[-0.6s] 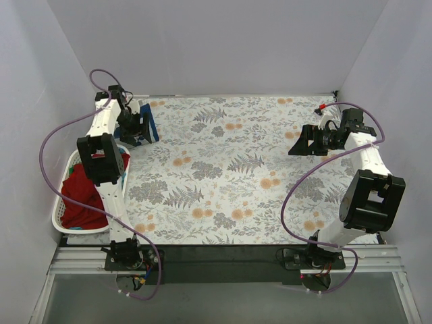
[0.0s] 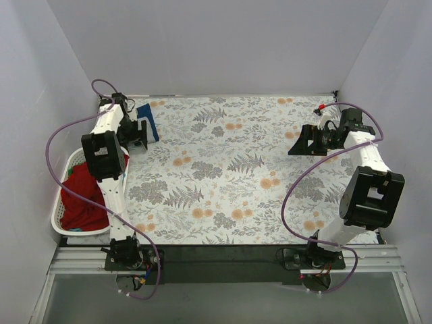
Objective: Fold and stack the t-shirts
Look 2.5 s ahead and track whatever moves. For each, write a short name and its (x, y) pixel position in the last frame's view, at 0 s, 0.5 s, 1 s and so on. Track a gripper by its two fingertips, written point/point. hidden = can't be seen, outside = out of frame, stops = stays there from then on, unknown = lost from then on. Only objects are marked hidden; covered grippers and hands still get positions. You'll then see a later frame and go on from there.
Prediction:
folded blue t-shirt: (132, 128) (130, 124) (131, 114) stops
robot's left gripper: (128, 153)/(147, 149) (122, 145)/(142, 144) (121, 133)/(141, 133) (122, 133)/(143, 133) (136, 113)/(159, 116) (175, 159)/(195, 163)
robot's right gripper: (289, 152)/(302, 153) (289, 152)/(302, 153) (289, 153)/(302, 153) (289, 152)/(303, 152) (292, 143)/(305, 142) (292, 162)/(307, 159)

